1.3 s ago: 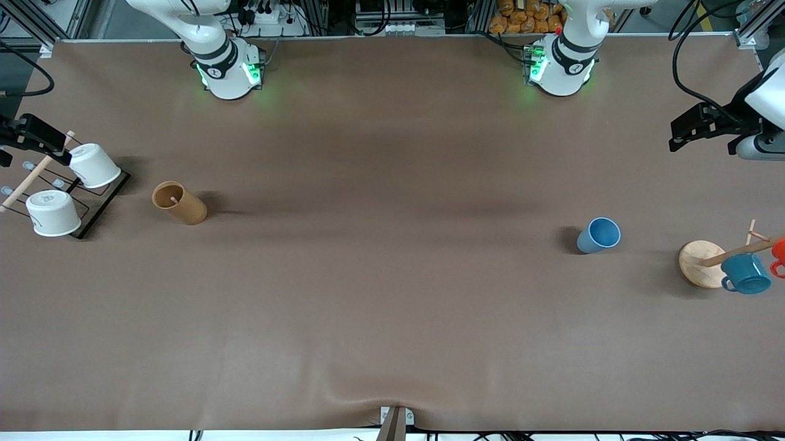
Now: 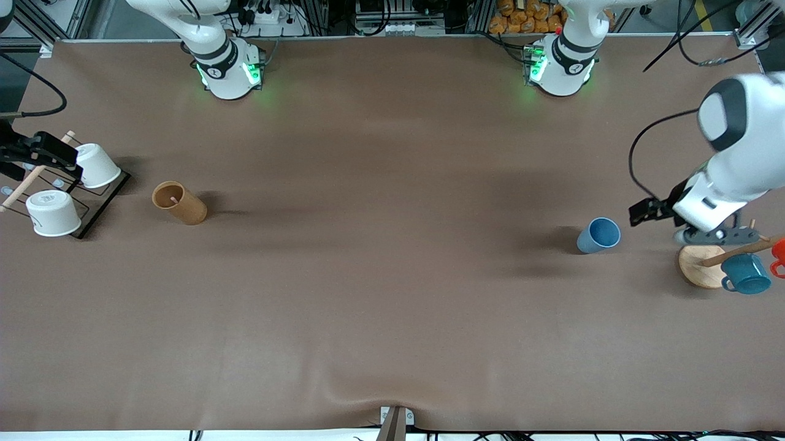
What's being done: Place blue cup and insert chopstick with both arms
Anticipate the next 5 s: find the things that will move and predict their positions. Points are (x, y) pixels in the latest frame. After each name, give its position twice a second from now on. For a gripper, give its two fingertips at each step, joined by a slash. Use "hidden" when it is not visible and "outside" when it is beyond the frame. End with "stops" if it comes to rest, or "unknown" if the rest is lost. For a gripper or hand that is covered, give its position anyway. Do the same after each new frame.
blue cup: (599, 235) (594, 235) (590, 235) (586, 235) (506, 217) (426, 198) (380, 187) stops
robot's left gripper: (634, 223)/(675, 223) (606, 240)/(639, 241) (605, 237)/(618, 238) (601, 238)/(602, 239) (483, 210)/(485, 211) (402, 188)/(403, 188) (392, 188)/(394, 188) (380, 192)/(405, 189) (449, 216)/(487, 204) (523, 218)/(568, 208) (610, 196)/(661, 196)
robot's right gripper: (25, 176)/(79, 174) (45, 188)/(97, 184) (57, 195)/(108, 191) (93, 195)/(140, 190) (102, 194)/(149, 192) (114, 195)/(160, 196) (126, 199)/(167, 203) (134, 201)/(173, 205) (145, 202)/(178, 205) (159, 201)/(186, 204) (162, 199)/(185, 201)

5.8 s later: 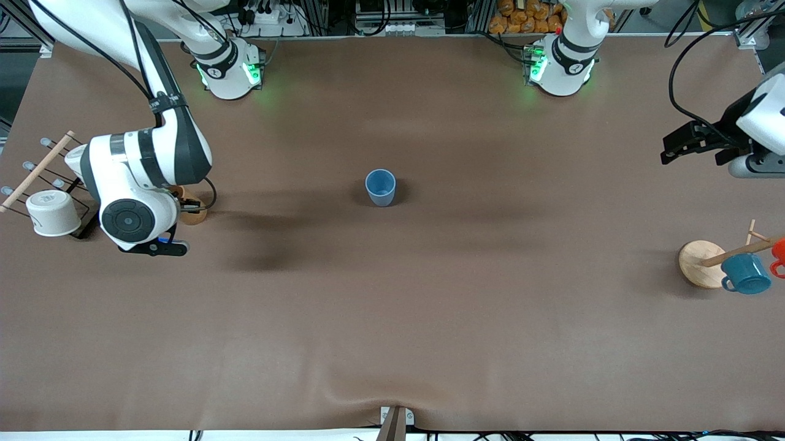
pink chopstick: hidden hidden hidden hidden hidden hidden hidden hidden hidden (180, 198) (212, 189)
robot's left gripper: (664, 159)/(715, 160) (661, 158)/(712, 159) (664, 159)/(714, 159) (667, 159)/(718, 159) (680, 157)/(733, 156) stops
robot's right gripper: (165, 200)/(179, 201) (166, 200)/(177, 201) (166, 200)/(176, 201) (167, 200)/(175, 201) (169, 200)/(173, 200) (168, 200)/(172, 200) (164, 200)/(168, 201) (154, 200)/(158, 201) (136, 200)/(141, 201) (141, 192)/(145, 192) (166, 183)/(171, 182)

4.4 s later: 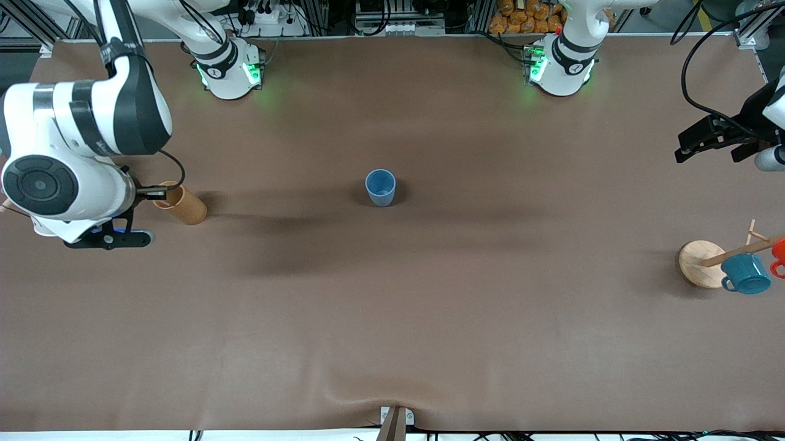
pink chopstick: (175, 200) (208, 190) (241, 181) (276, 173) (330, 174) (355, 172) (369, 174) (374, 181) (375, 191) stops
robot's left gripper: (680, 158)/(732, 157) (678, 158)/(730, 157) (678, 158)/(730, 157) (681, 159)/(733, 158) (684, 159)/(736, 157) (685, 158)/(737, 157) (683, 158)/(736, 157) (677, 154)/(729, 154) (672, 150)/(725, 151) (669, 139)/(723, 140) (664, 142)/(717, 143)
robot's right gripper: (139, 193)/(144, 193) (161, 184)/(166, 183) (203, 172)/(208, 173) (254, 167)/(258, 168) (318, 160)/(321, 162) (333, 160)/(336, 162) (350, 158)/(353, 160) (364, 162)/(367, 165) (360, 162)/(372, 171) (342, 159)/(371, 182) (305, 165)/(333, 193)

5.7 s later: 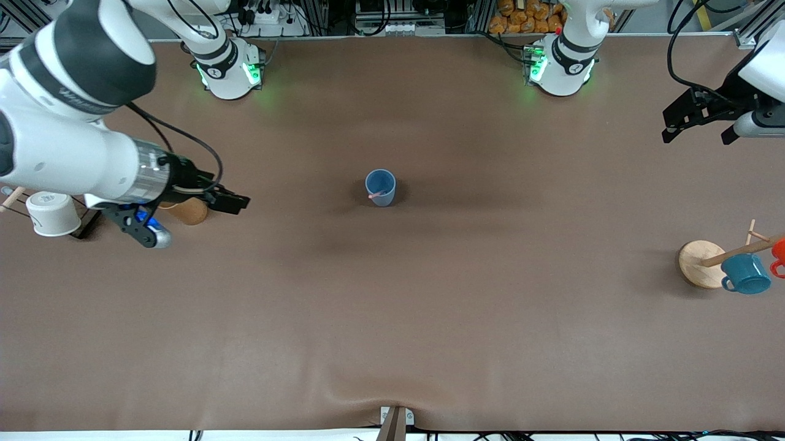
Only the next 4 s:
robot's left gripper: (667, 139)/(722, 140) (670, 138)/(725, 139) (656, 136)/(711, 139) (650, 137)/(706, 140) (653, 137)/(708, 140) (652, 136)/(706, 137) (657, 136)/(711, 137) stops
robot's right gripper: (212, 180)/(246, 202) (161, 194)/(198, 206) (100, 205)/(144, 208) (48, 177)/(99, 175) (48, 168)/(98, 166) (30, 162)/(83, 160) stops

